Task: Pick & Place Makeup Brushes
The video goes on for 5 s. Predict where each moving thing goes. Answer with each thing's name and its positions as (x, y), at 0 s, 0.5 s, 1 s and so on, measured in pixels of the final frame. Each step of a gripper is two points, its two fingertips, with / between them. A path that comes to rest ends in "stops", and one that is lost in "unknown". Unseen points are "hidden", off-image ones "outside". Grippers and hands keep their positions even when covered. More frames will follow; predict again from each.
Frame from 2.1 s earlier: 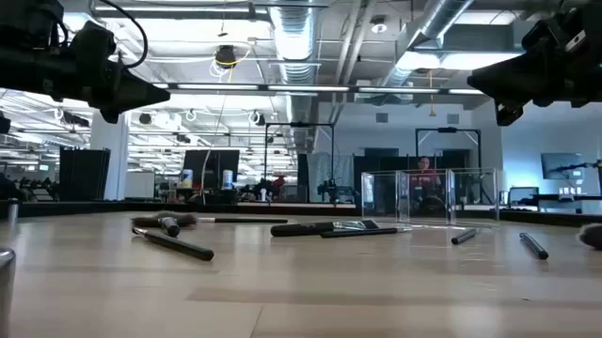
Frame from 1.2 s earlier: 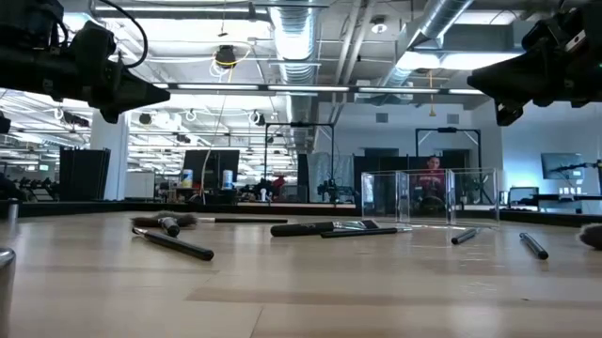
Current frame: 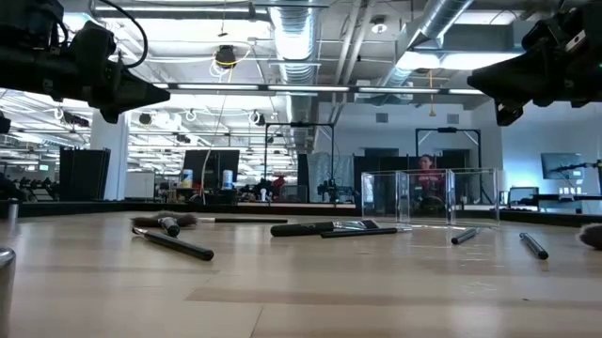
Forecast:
thin black makeup brush: (241, 221) (241, 221) (241, 221) (241, 221) (241, 221) (241, 221) (241, 221) (241, 221) (244, 215) (254, 188) (287, 154)
robot's left gripper: (169, 99)/(169, 99) (169, 99)/(169, 99) (170, 97)/(170, 97) (171, 75)/(171, 74) (188, 111)/(189, 109) (190, 187)/(190, 186) (204, 199)/(203, 198) (218, 225)/(217, 226) (221, 221)/(221, 221) (234, 185)/(234, 185) (262, 152)/(261, 152)
robot's right gripper: (472, 76)/(468, 81) (472, 76)/(468, 81) (472, 76)/(468, 81) (472, 76)/(468, 81) (472, 76)/(468, 81) (472, 76)/(468, 81) (472, 76)/(468, 81) (472, 76)/(468, 81) (472, 54)/(467, 60) (463, 48)/(461, 53) (379, 39)/(379, 46)

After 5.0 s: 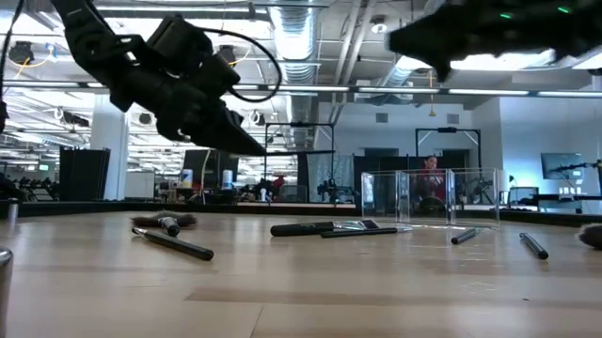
thin black makeup brush: (287, 154) (283, 149) (282, 157) (283, 154) (289, 160) (356, 31) (352, 14) (298, 48) (274, 56) (274, 58) (301, 73)
robot's left gripper: (262, 152)/(261, 152) (257, 154)/(257, 154) (258, 156)/(258, 156) (261, 153)/(260, 153) (264, 131)/(264, 131) (254, 71)/(255, 68) (266, 37)/(264, 31) (267, 34)/(265, 28) (266, 31)/(264, 25) (266, 29)/(266, 28) (285, 36)/(285, 35)
robot's right gripper: (379, 39)/(379, 46) (279, 115)/(284, 116) (266, 159)/(272, 156) (268, 163)/(269, 162) (280, 166)/(281, 166) (352, 31)/(352, 31) (333, 7)/(333, 7) (272, 32)/(272, 32) (257, 50)/(258, 51) (258, 49)/(260, 54) (331, 61)/(338, 69)

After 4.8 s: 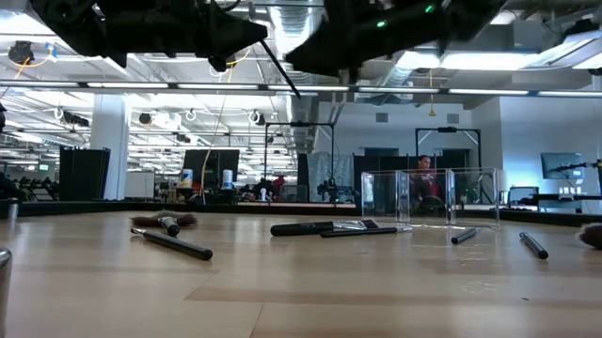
thin black makeup brush: (274, 59) (341, 94) (365, 146) (372, 174) (375, 185) stops
fluffy fan makeup brush: (167, 223) (167, 223) (167, 223) (167, 223) (167, 223) (167, 223) (167, 223) (174, 223) (200, 219) (215, 217) (215, 218)
robot's left gripper: (267, 33)/(267, 33) (338, 69)/(339, 69) (364, 122)/(365, 121) (360, 132)/(365, 130) (263, 68)/(258, 62) (183, 155)/(169, 151) (175, 195)/(148, 197) (183, 233)/(159, 239) (205, 217)/(203, 217) (210, 205)/(210, 205) (215, 198)/(215, 198)
robot's right gripper: (288, 59)/(294, 66) (360, 57)/(367, 68) (359, 67)/(365, 75) (359, 68)/(365, 75) (361, 70)/(366, 76) (357, 64)/(362, 71) (352, 56)/(357, 65) (316, 72)/(322, 79) (257, 102)/(261, 109) (231, 185)/(238, 186) (227, 232)/(233, 230)

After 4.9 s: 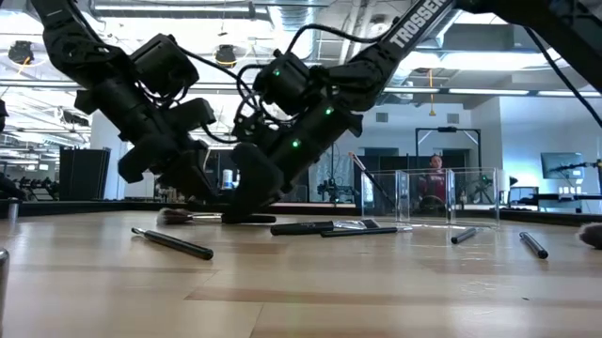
fluffy fan makeup brush: (215, 218) (213, 217) (210, 213) (217, 198) (266, 132) (332, 71) (378, 85) (371, 52) (343, 43) (316, 33) (335, 42)
robot's left gripper: (214, 201)/(214, 201) (219, 177)/(219, 177) (184, 207)/(182, 208) (213, 180)/(209, 182) (223, 138)/(221, 135) (223, 134)/(222, 131) (238, 91)/(238, 85) (296, 61)/(296, 54) (321, 32)/(321, 19) (321, 19)/(319, 6) (320, 14)/(320, 10)
robot's right gripper: (225, 222)/(231, 221) (229, 248)/(230, 248) (217, 219)/(219, 219) (219, 204)/(221, 204) (264, 125)/(266, 125) (344, 64)/(346, 65) (379, 85)/(381, 87) (368, 41)/(368, 44) (333, 28)/(333, 31) (313, 31)/(313, 34) (313, 28)/(314, 33)

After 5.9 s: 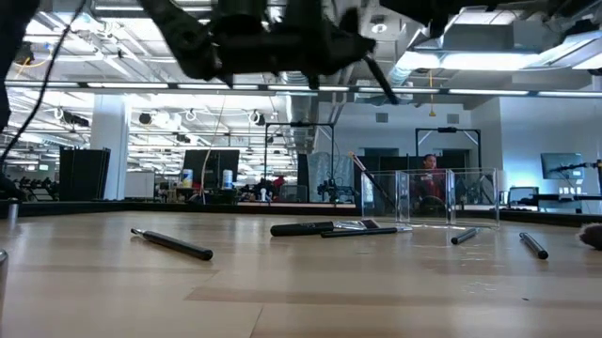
fluffy fan makeup brush: (369, 59) (403, 142) (398, 133) (356, 159) (269, 224) (270, 224) (271, 224) (270, 191) (263, 133) (265, 109) (271, 87)
robot's left gripper: (374, 49)/(375, 45) (405, 124)/(409, 121) (402, 124)/(408, 121) (375, 72)/(380, 66) (345, 102)/(347, 98) (276, 188)/(274, 185) (271, 237)/(270, 236) (269, 215)/(269, 215) (271, 125)/(272, 125) (277, 100)/(278, 102) (278, 90)/(278, 92)
robot's right gripper: outside outside/(380, 1) outside/(380, 5) outside/(380, 12) (363, 31)/(364, 43) (337, 33)/(340, 44) (336, 34)/(339, 43) (333, 61)/(336, 69) (296, 84)/(305, 92) (306, 101)/(316, 113) (293, 70)/(298, 87)

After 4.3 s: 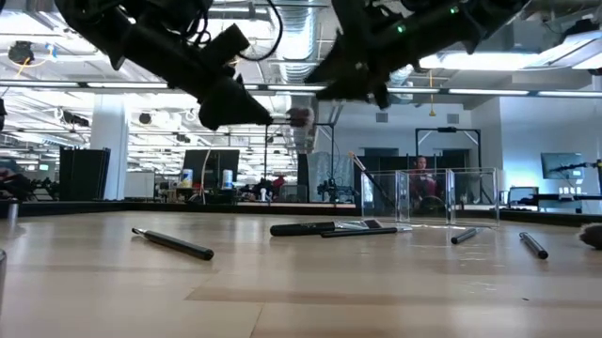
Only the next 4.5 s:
fluffy fan makeup brush: (262, 119) (269, 93) (275, 81) (280, 74) (282, 74) (299, 91) (372, 92) (436, 107) (439, 132) (441, 158)
robot's left gripper: (270, 118)/(271, 119) (280, 90)/(280, 92) (282, 85)/(282, 87) (286, 71)/(287, 73) (286, 73)/(286, 75) (283, 71)/(285, 78) (275, 76)/(279, 84) (275, 77)/(279, 85) (286, 78)/(287, 77) (278, 105)/(277, 100)
robot's right gripper: (305, 86)/(315, 98) (296, 83)/(303, 98) (291, 64)/(296, 81) (289, 60)/(293, 77) (291, 69)/(292, 71) (299, 94)/(300, 96) (387, 61)/(388, 62) (431, 106)/(432, 106) (428, 156)/(431, 156) (414, 138)/(422, 138)

